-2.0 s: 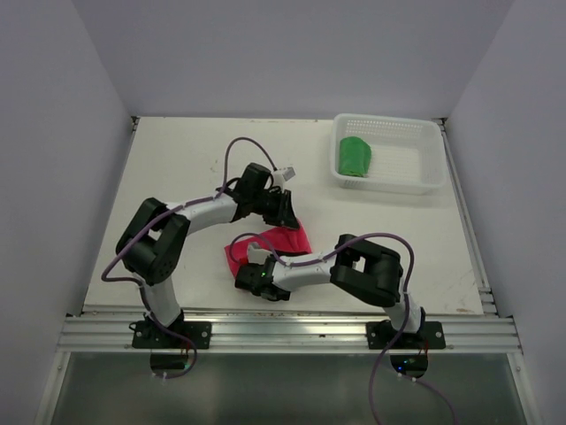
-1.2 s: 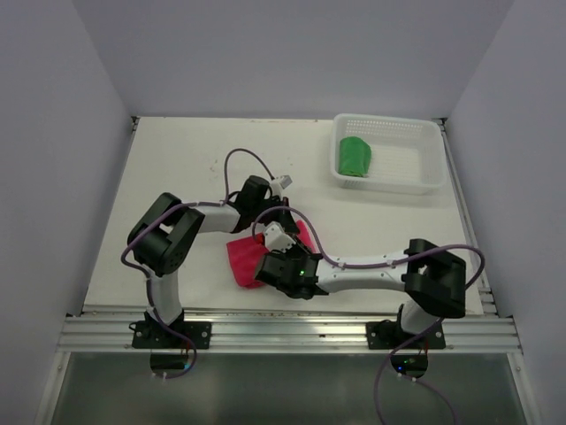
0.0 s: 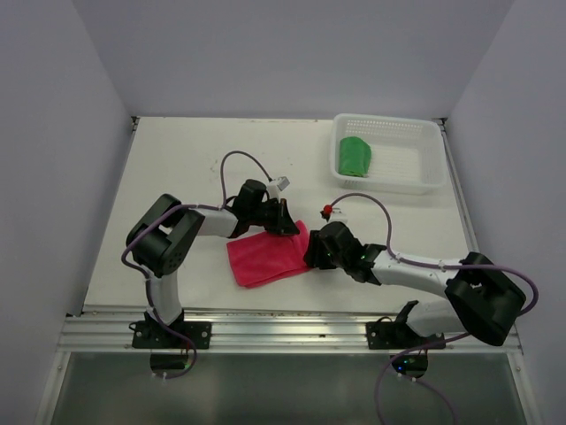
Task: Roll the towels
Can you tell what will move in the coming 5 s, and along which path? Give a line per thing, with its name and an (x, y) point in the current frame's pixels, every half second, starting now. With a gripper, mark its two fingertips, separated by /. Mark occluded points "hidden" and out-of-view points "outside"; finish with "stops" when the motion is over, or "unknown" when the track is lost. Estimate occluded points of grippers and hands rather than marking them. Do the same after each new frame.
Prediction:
pink-red towel: (270, 255) (269, 255) (261, 255) (262, 254) (262, 254) (261, 256) stops
robot's left gripper: (298, 232)/(298, 232) (298, 231)/(298, 231) (289, 228)/(289, 228) (279, 216)/(279, 216) (278, 214)/(278, 214) (284, 229)/(284, 229) (289, 232)/(289, 232) (284, 241)/(284, 241) stops
robot's right gripper: (304, 258)/(316, 257) (308, 259)/(310, 259) (299, 258)/(301, 257) (300, 258)/(302, 257) (291, 263)/(292, 261) (290, 263)/(291, 261) (290, 263)/(291, 261) (291, 263)/(291, 261) (287, 264)/(295, 257) (285, 264)/(300, 258) (285, 253)/(299, 252)

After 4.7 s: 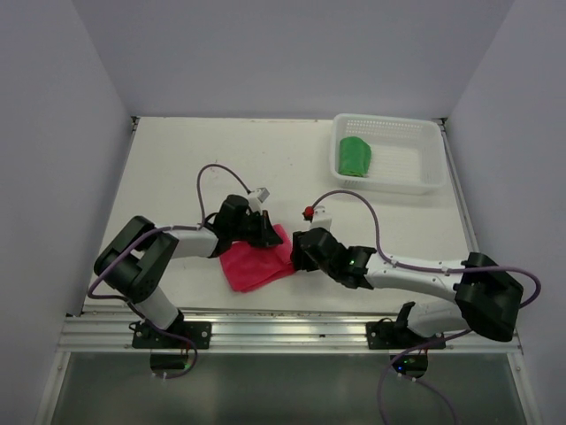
robot's left gripper: (281, 241)/(281, 241) (280, 241)/(280, 241) (279, 241)/(279, 241) (276, 237)/(276, 237) (274, 217)/(274, 217) (274, 215)/(274, 215) (284, 236)/(284, 236) stops
robot's right gripper: (291, 256)/(305, 253) (283, 253)/(298, 251) (284, 260)/(292, 260) (284, 260)/(290, 259) (292, 260)/(297, 258) (292, 260)/(296, 256) (290, 261)/(293, 258) (290, 263)/(295, 257) (293, 266)/(309, 257) (301, 254)/(316, 253) (290, 258)/(303, 258)

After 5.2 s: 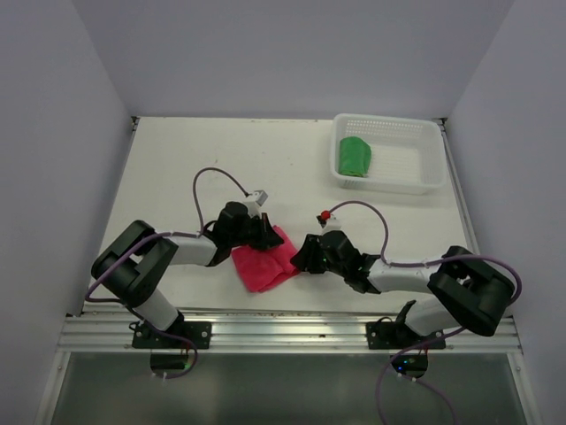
pink-red towel: (266, 260) (270, 262) (272, 264) (265, 269) (263, 270) (262, 272) (261, 274) (260, 277) (258, 278) (262, 275) (275, 267)
robot's left gripper: (282, 240)/(282, 240) (281, 238)/(281, 238) (279, 234)/(279, 234) (275, 227)/(275, 227) (268, 243)/(268, 243) (264, 245)/(264, 245) (261, 246)/(261, 246) (259, 248)/(259, 248) (259, 249)/(259, 249) (262, 239)/(262, 239) (268, 227)/(268, 227)
robot's right gripper: (291, 261)/(298, 261) (299, 256)/(299, 256) (299, 261)/(300, 260) (280, 272)/(280, 271) (279, 273)/(280, 272) (278, 272)/(286, 264) (281, 258)/(295, 250) (277, 263)/(290, 260) (274, 271)/(282, 269) (281, 270)/(281, 270) (296, 264)/(297, 264)

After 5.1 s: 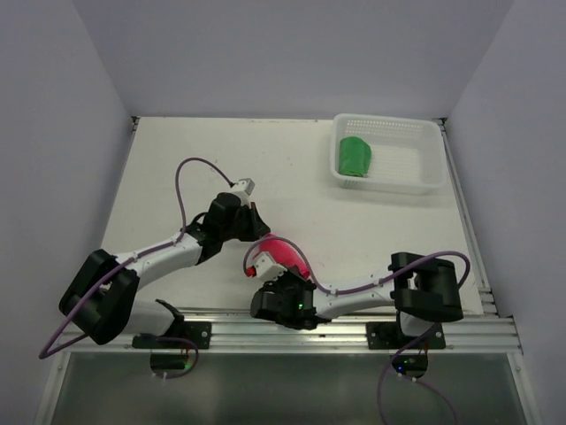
pink-red towel: (279, 265) (275, 267) (275, 269) (276, 270) (275, 270) (272, 271) (270, 272) (275, 268) stops
robot's left gripper: (269, 229)/(269, 229) (277, 234)/(277, 234) (276, 251)/(276, 251) (277, 251)/(277, 251) (274, 252)/(274, 252) (273, 253)/(273, 253) (271, 243)/(271, 243) (271, 240)/(271, 240) (267, 251)/(267, 251) stops
robot's right gripper: (292, 267)/(292, 267) (285, 270)/(285, 270) (281, 274)/(282, 272) (275, 274)/(286, 263) (279, 263)/(298, 255) (275, 274)/(288, 269) (279, 272)/(283, 270) (282, 272)/(287, 270) (278, 276)/(290, 268) (265, 271)/(289, 256) (266, 281)/(289, 266)

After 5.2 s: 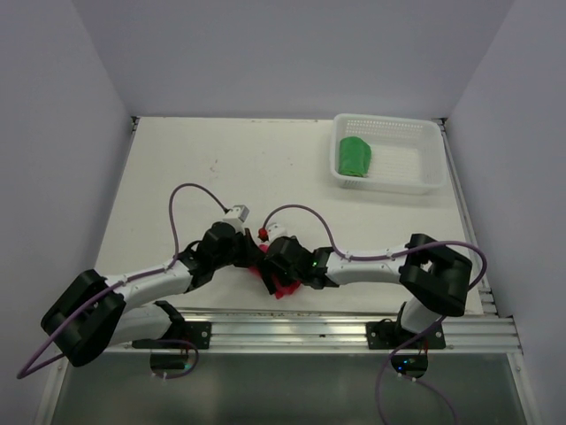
pink-red towel: (275, 271) (274, 271) (274, 270) (297, 222) (344, 158) (380, 144) (381, 154) (381, 159) stops
robot's left gripper: (264, 254)/(264, 254) (263, 253)/(263, 253) (240, 236)/(243, 235) (215, 217)/(242, 213) (199, 194)/(230, 193) (198, 200)/(228, 201) (195, 200)/(225, 200) (199, 202)/(228, 203) (201, 203)/(230, 203) (202, 203)/(231, 204) (200, 198)/(230, 199)
robot's right gripper: (266, 282)/(288, 266) (269, 277)/(281, 269) (271, 277)/(283, 269) (286, 241)/(298, 236) (336, 156)/(350, 157) (376, 148)/(388, 152) (377, 155)/(388, 158) (372, 163)/(389, 169) (371, 160)/(392, 167) (372, 154)/(396, 162) (371, 144)/(398, 152)

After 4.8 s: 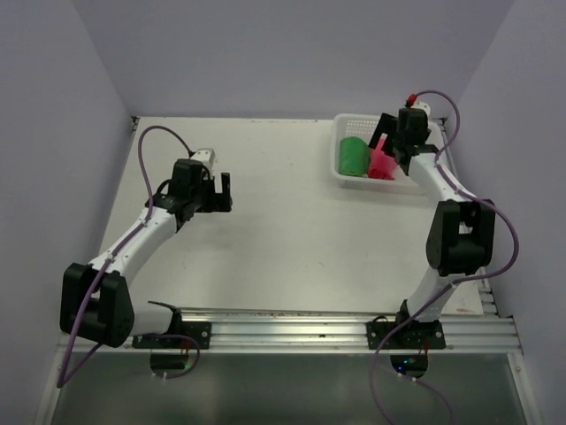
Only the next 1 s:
robot's left gripper: (201, 201)/(230, 202) (193, 189)/(224, 190) (185, 187)/(216, 186)
robot's right gripper: (375, 141)/(402, 151) (349, 165)/(380, 169) (352, 202)/(382, 206)

